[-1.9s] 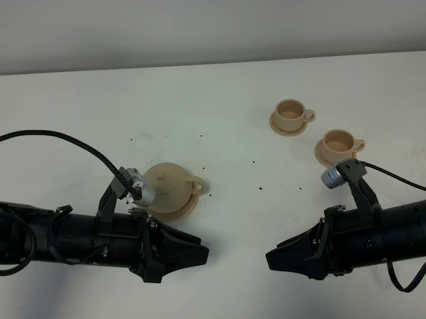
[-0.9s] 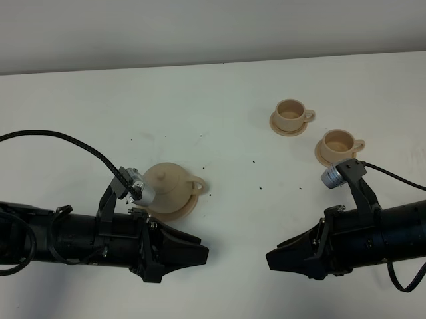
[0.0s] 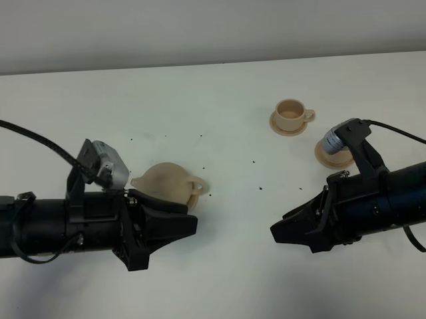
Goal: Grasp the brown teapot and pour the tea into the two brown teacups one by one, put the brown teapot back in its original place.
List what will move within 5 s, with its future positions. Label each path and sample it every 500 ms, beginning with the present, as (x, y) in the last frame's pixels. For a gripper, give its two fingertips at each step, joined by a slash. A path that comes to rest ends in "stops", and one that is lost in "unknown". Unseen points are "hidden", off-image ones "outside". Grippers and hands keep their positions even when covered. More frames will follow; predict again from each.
left gripper: (187, 209)/(197, 223) (161, 193)/(173, 208) (152, 186)/(166, 201) (151, 185)/(165, 201) (151, 183)/(165, 199) (175, 160)/(189, 175) (200, 137)/(213, 151) (224, 113)/(237, 127) (222, 126)/(231, 137) (218, 141)/(224, 150) (205, 157)/(219, 167)
right gripper: (283, 218)/(272, 231) (376, 210)/(356, 226) outside outside outside outside outside outside outside outside outside

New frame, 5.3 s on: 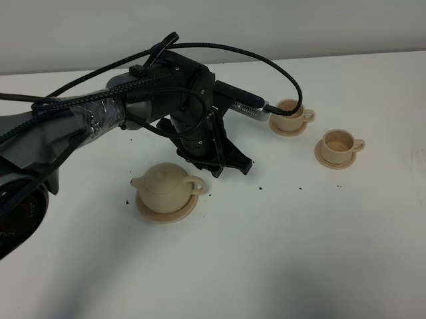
left gripper: (196, 165)/(217, 176) (198, 177)/(218, 188) (201, 187)/(220, 199) (195, 203)/(212, 215) (187, 211)/(203, 222) (189, 213)/(204, 224) (193, 214)/(207, 225) (196, 216)/(209, 227) (192, 217)/(205, 228) (187, 219)/(200, 229) (182, 218)/(196, 228)

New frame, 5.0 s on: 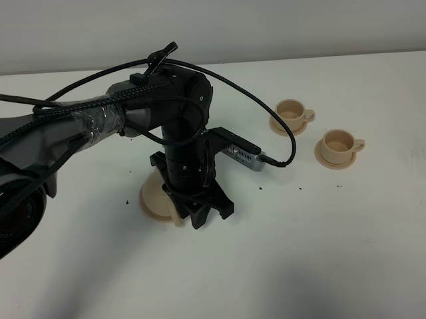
left gripper: (182, 218)/(196, 228) (178, 218)/(192, 229) (173, 227)/(186, 237) (179, 228)/(192, 239) (179, 223)/(195, 232) (169, 214)/(187, 220) (139, 222)/(158, 227) (130, 221)/(148, 227) (135, 219)/(153, 224) (145, 212)/(162, 216) (147, 214)/(165, 218)

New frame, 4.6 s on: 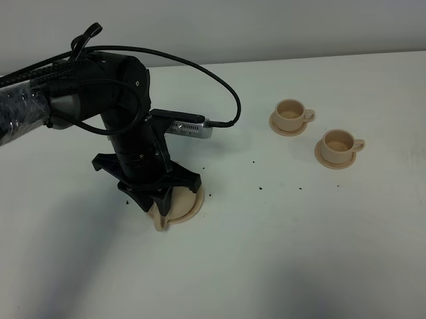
brown teapot: (170, 193) (170, 193) (170, 193) (170, 193) (171, 192) (168, 191) (166, 183) (179, 164) (199, 145) (245, 138) (278, 138)
left gripper: (146, 211)/(164, 215) (147, 214)/(165, 218) (148, 217)/(166, 221) (150, 217)/(161, 220) (149, 214)/(158, 217) (142, 210)/(151, 213) (137, 199)/(145, 204) (148, 177)/(154, 183) (167, 148)/(170, 155) (211, 139)/(214, 145) (244, 137)/(246, 144)

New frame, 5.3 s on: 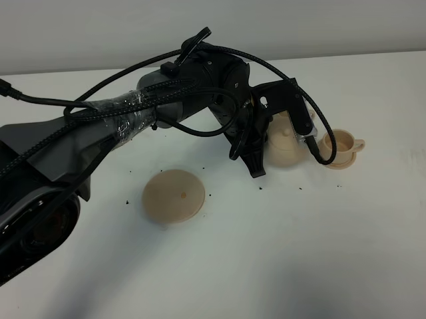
brown teapot: (287, 140) (290, 133) (291, 125) (289, 123) (290, 121) (292, 116) (291, 112) stops
left gripper: (253, 140)/(255, 146) (257, 133)/(258, 140) (258, 125)/(259, 132) (256, 122)/(258, 128) (258, 117)/(259, 124) (260, 112)/(261, 119) (259, 108)/(260, 115) (258, 108)/(260, 114) (259, 107)/(260, 113) (260, 105)/(260, 112) (261, 103)/(261, 110)

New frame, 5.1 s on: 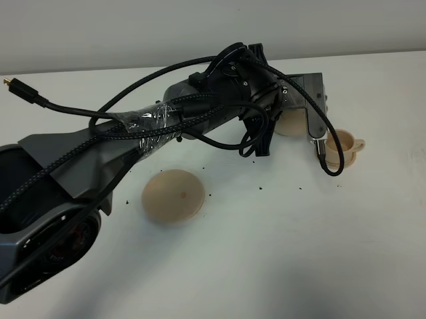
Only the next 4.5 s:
brown teapot: (292, 112) (299, 113) (306, 114) (308, 115) (308, 115) (308, 114) (308, 111) (308, 110) (308, 108) (308, 106)
left gripper: (261, 103)/(261, 110) (270, 101)/(270, 108) (280, 100)/(278, 106) (284, 98)/(282, 105) (286, 95)/(283, 102) (287, 94)/(284, 100) (288, 90)/(285, 96) (288, 90)/(285, 96) (289, 87)/(286, 93) (291, 84)/(287, 90)

